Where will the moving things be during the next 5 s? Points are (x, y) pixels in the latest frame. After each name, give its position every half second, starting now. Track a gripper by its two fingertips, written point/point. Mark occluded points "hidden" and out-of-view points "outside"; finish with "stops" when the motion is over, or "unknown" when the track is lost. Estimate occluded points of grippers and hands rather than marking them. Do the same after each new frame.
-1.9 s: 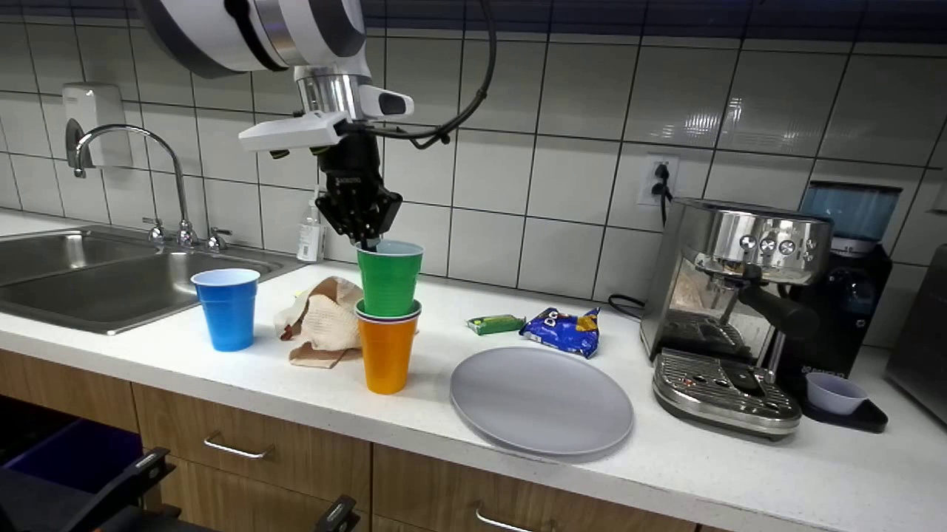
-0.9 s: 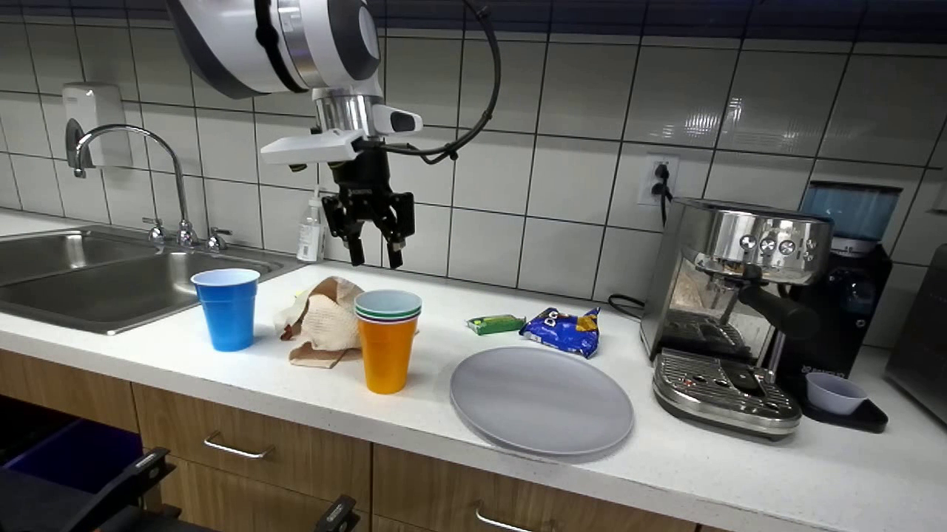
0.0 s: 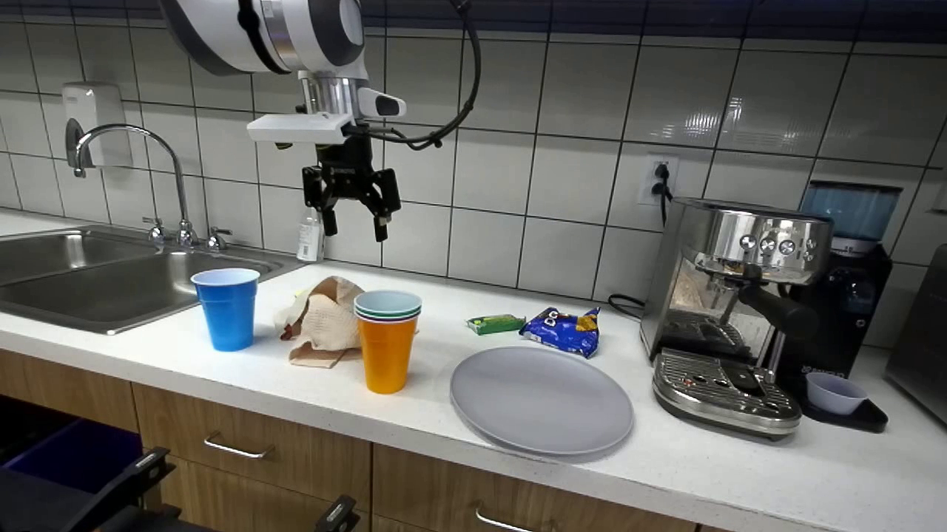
gripper: (381, 240)/(332, 236) (338, 227)/(290, 222) (309, 224)/(259, 216) (296, 232)/(245, 226) (293, 250)/(241, 247) (287, 263)/(234, 261) (288, 273)/(235, 272) (289, 281)/(238, 280) (286, 288)/(237, 285) (273, 295)/(251, 293) (264, 291)/(261, 291)

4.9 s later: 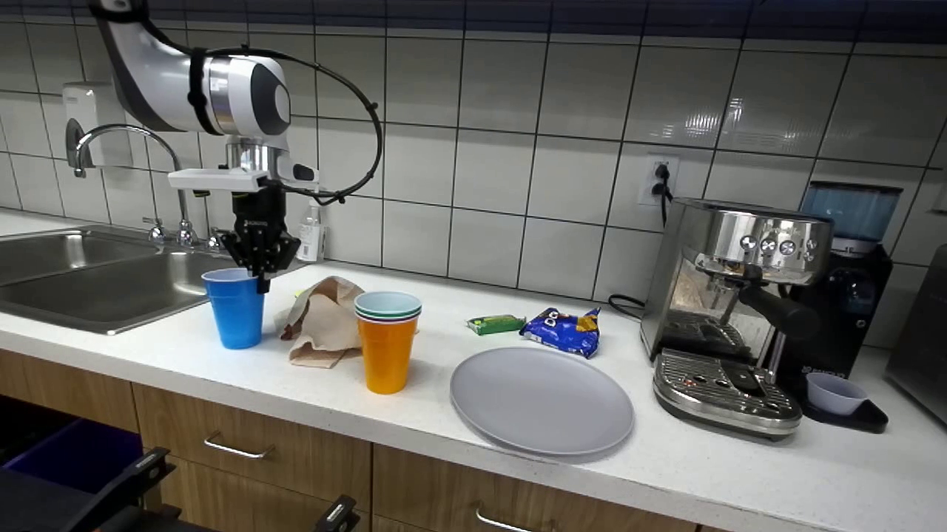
blue plastic cup: (237, 307) (242, 294) (255, 269) (274, 243) (289, 228) (307, 221) (330, 225) (353, 234) (366, 238) (370, 246) (376, 253)
gripper: (264, 293)/(261, 293) (264, 285)/(262, 284) (274, 259)/(272, 258) (298, 229)/(296, 229) (313, 212)/(311, 212) (326, 204)/(324, 204) (352, 207)/(350, 207) (374, 216)/(371, 216) (387, 218)/(385, 218) (391, 227)/(388, 227) (397, 234)/(394, 234)

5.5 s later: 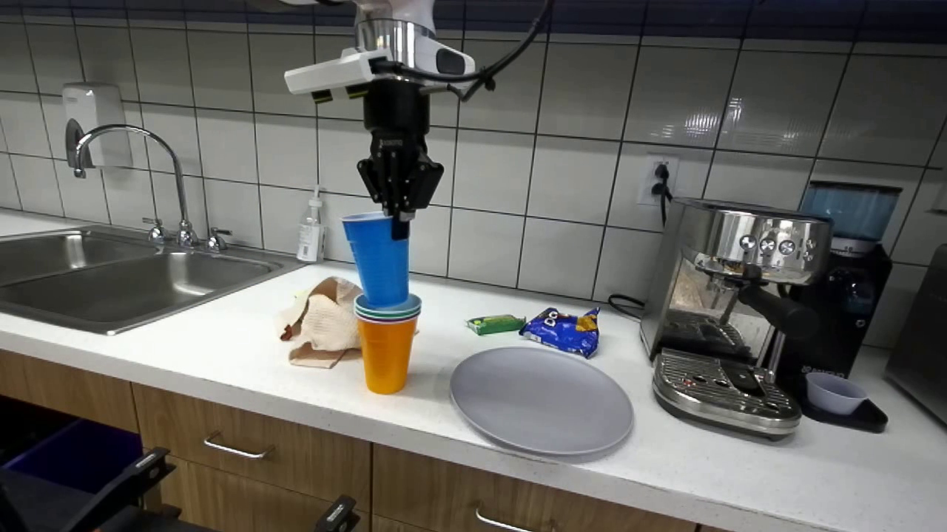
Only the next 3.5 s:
blue plastic cup: (379, 259) (379, 266) (377, 272) (380, 283) (384, 306) (387, 331) stops
gripper: (401, 240)/(399, 240) (400, 246)/(397, 246) (399, 255)/(397, 254) (402, 268)/(399, 267) (411, 279)/(398, 275) (428, 276)/(388, 266) (433, 271)/(385, 259) (432, 269)/(385, 257)

